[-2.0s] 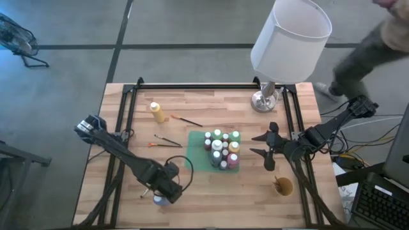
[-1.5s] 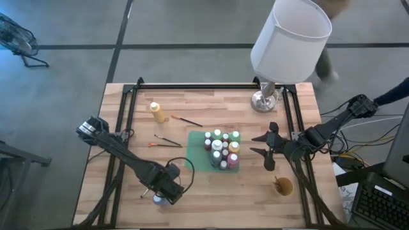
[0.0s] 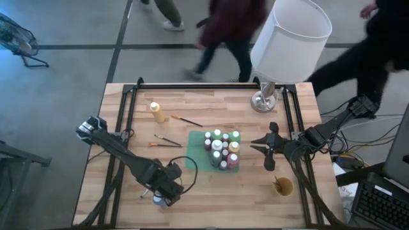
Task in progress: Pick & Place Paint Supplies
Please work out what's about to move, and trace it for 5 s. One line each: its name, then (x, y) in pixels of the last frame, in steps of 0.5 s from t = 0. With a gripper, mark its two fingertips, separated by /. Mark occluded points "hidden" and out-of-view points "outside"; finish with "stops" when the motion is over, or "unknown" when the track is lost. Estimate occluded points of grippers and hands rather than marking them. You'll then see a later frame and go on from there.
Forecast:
robot's left gripper: (166, 183)/(169, 188) (169, 180)/(171, 186) (176, 175)/(178, 181) (188, 160)/(190, 166) (196, 156)/(196, 162) stops
robot's right gripper: (250, 145)/(251, 142) (245, 150)/(246, 145) (233, 159)/(233, 151) (225, 170)/(224, 157) (210, 170)/(210, 154) (199, 170)/(199, 154) (195, 165)/(195, 151) (194, 165)/(194, 153) (197, 167)/(197, 152) (198, 166)/(198, 154) (198, 162)/(198, 157)

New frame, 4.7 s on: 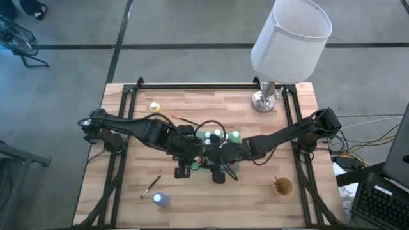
small orange paint bottle: (200, 160) (200, 159) (202, 157) (203, 163) (203, 164) (203, 165) stops
robot's left gripper: (195, 155)/(195, 162) (194, 154)/(193, 163) (177, 139)/(180, 149) (182, 155)/(185, 164) (190, 161)/(190, 172) (194, 162)/(194, 172) (199, 160)/(198, 170) (202, 162)/(201, 172) (206, 162)/(205, 172) stops
robot's right gripper: (198, 164)/(198, 156) (198, 162)/(198, 157) (202, 162)/(201, 156) (201, 166)/(201, 160) (202, 168)/(201, 162) (202, 170)/(201, 164) stops

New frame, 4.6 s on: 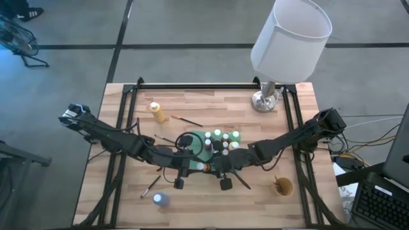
small orange paint bottle: (203, 167) (200, 167) (198, 162) (198, 154) (200, 150) (203, 151) (208, 153) stops
robot's left gripper: (205, 163)/(204, 171) (205, 164)/(204, 171) (198, 156)/(197, 163) (201, 150)/(200, 156) (201, 144)/(201, 149) (204, 147)/(204, 152) (210, 148)/(211, 153) (210, 146)/(211, 152) (210, 146)/(211, 154) (198, 136)/(198, 145) (178, 112)/(182, 121)
robot's right gripper: (202, 172)/(201, 165) (203, 173)/(202, 165) (220, 167)/(219, 152) (245, 154)/(244, 138) (251, 151)/(250, 135) (251, 150)/(250, 136) (251, 150)/(250, 137) (251, 150)/(250, 137) (251, 151)/(250, 136) (250, 152)/(249, 137) (247, 151)/(247, 138)

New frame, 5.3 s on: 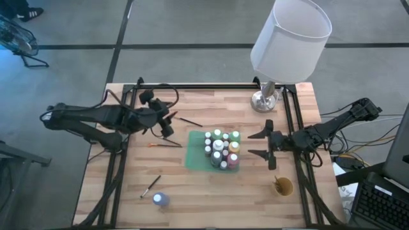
yellow paint bottle: hidden hidden hidden hidden (158, 113) (159, 113) (160, 113) (161, 113) (164, 113) (167, 113) (175, 123)
robot's left gripper: (173, 103)/(177, 111) (167, 97)/(173, 104) (159, 88)/(166, 93) (155, 94)/(162, 99) (151, 98)/(158, 102) (144, 101)/(152, 104) (150, 105)/(158, 108) (152, 103)/(159, 105) (154, 103)/(158, 105) (159, 102)/(164, 105) (171, 105)/(174, 109)

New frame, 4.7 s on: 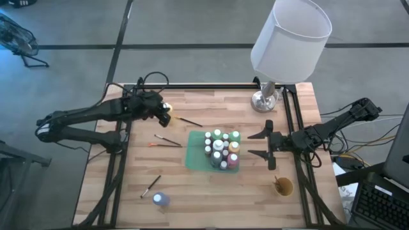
yellow paint bottle: (168, 113) (179, 130) (189, 143) (192, 142) (196, 141) (197, 139) stops
robot's left gripper: (165, 103)/(169, 107) (178, 112)/(179, 117) (187, 137)/(187, 143) (195, 146)/(195, 152) (196, 139)/(196, 145) (195, 127)/(196, 132) (199, 127)/(200, 132) (201, 127)/(202, 132) (199, 125)/(201, 132) (194, 120)/(196, 130) (182, 137)/(182, 148)

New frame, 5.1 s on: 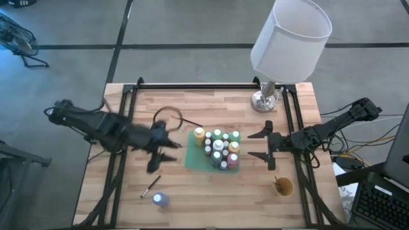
blue paint bottle: (161, 199) (161, 199) (161, 199) (161, 199) (161, 199) (161, 199) (161, 200) (162, 200) (162, 199) (176, 188) (197, 152)
robot's left gripper: (178, 146)/(178, 157) (152, 181)/(148, 194) (150, 196)/(146, 209) (155, 195)/(153, 208) (159, 193)/(159, 206) (160, 194)/(160, 206) (161, 194)/(161, 204) (161, 196)/(161, 203) (161, 195)/(161, 202) (176, 185)/(175, 193) (195, 147)/(196, 154)

